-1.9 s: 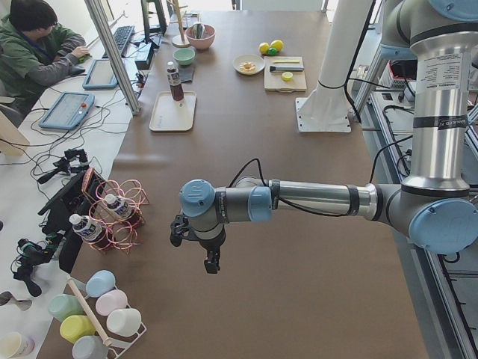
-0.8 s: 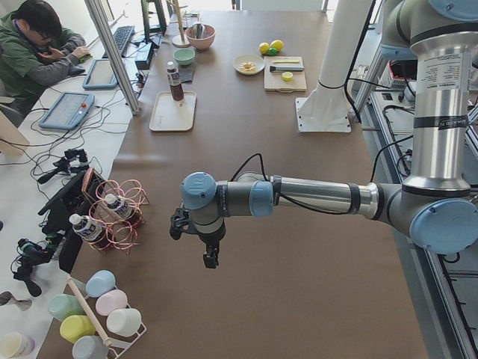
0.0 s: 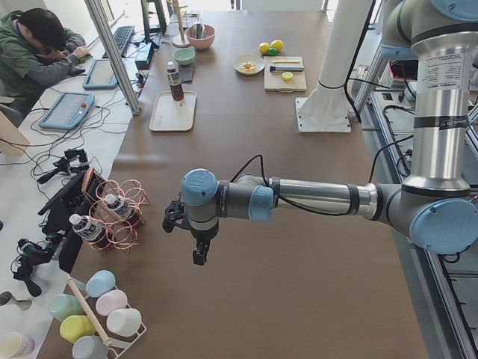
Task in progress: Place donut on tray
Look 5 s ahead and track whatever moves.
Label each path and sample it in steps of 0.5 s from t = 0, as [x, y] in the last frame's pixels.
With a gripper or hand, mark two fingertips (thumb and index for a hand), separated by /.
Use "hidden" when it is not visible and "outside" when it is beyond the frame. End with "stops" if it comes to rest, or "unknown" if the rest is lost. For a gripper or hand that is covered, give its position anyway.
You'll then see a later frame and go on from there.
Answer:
cream round plate: [249, 64] [249, 64] [249, 64] [249, 64] [249, 64] [249, 64] [248, 64] [248, 65] [247, 65] [239, 72] [231, 79]
golden glazed donut: [247, 66] [247, 66] [247, 66] [247, 66] [247, 66] [247, 66] [247, 66] [246, 66] [245, 67] [237, 74] [229, 80]
hand on the left: [49, 50]/[40, 55] [50, 52]/[41, 56] [50, 53]/[42, 56] [51, 55]/[43, 57] [53, 54]/[47, 57] [56, 52]/[53, 56] [59, 51]/[56, 56] stops
robot's left gripper: [204, 260]/[211, 234] [202, 250]/[210, 224] [200, 236]/[208, 210] [197, 229]/[206, 204] [196, 227]/[206, 202] [198, 229]/[209, 204] [199, 228]/[209, 203] [199, 227]/[209, 202] [199, 226]/[209, 201] [199, 223]/[209, 198] [198, 213]/[206, 188]
robot's right gripper: [231, 5]/outside [226, 4]/outside [227, 16]/[225, 9] [232, 33]/[231, 27] [238, 47]/[239, 41] [244, 52]/[245, 47] [246, 54]/[247, 51] [247, 54]/[247, 51] [248, 53]/[248, 53] [246, 55]/[246, 54] [235, 62]/[236, 62]

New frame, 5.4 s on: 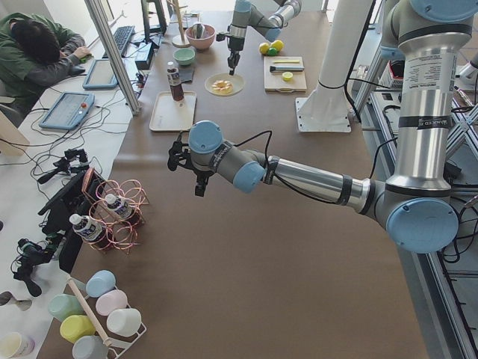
cream round plate: [224, 85] [222, 106] [221, 120] [223, 125] [225, 131] [226, 133] [226, 133] [226, 133] [226, 133] [222, 132] [199, 124]
hand on the left: [61, 52]/[58, 56] [61, 52]/[58, 56] [58, 53]/[56, 57] [53, 53]/[53, 59] [48, 54]/[50, 61] [50, 55]/[51, 62] [56, 57]/[55, 61] stops
robot's left gripper: [201, 191]/[207, 167] [210, 177]/[214, 154] [214, 168]/[217, 147] [219, 160]/[221, 140] [221, 159]/[223, 139] [221, 158]/[224, 141] [223, 155]/[224, 145] [223, 152]/[224, 147] [223, 151]/[223, 150] [221, 151]/[221, 151] [204, 142]/[204, 141]
robot's right gripper: [229, 73]/[229, 73] [227, 91]/[227, 91] [232, 110]/[233, 109] [237, 115]/[238, 115] [237, 116]/[238, 116] [235, 114]/[235, 114] [233, 113]/[233, 113] [233, 113]/[233, 113] [232, 113]/[232, 112] [227, 106]/[233, 101] [219, 83]/[225, 76]

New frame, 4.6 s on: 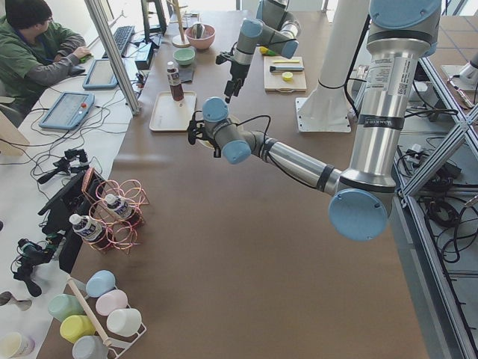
cream round plate: [220, 131] [192, 122] [172, 114] stops
robot's left gripper: [218, 150]/[218, 150] [199, 138]/[199, 137] [180, 126]/[180, 126] [174, 126]/[174, 125] [177, 122]/[177, 122] [178, 122]/[176, 110] [187, 134]/[185, 118] [184, 174]/[189, 156] [204, 236]/[211, 211] [230, 268]/[232, 239] [233, 277]/[232, 247]
robot's right gripper: [225, 101]/[233, 95] [217, 77]/[221, 70] [212, 57]/[213, 49] [214, 35]/[212, 28] [220, 24]/[217, 17] [222, 22]/[219, 15] [227, 15]/[225, 8] [238, 6]/outside [241, 5]/outside stops

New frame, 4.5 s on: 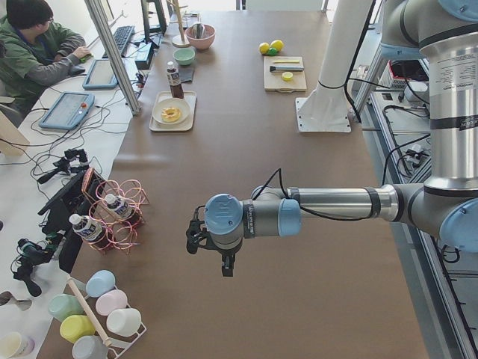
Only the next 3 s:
robot's left gripper: [230, 268]/[232, 239] [233, 277]/[232, 247] [230, 283]/[230, 252] stops

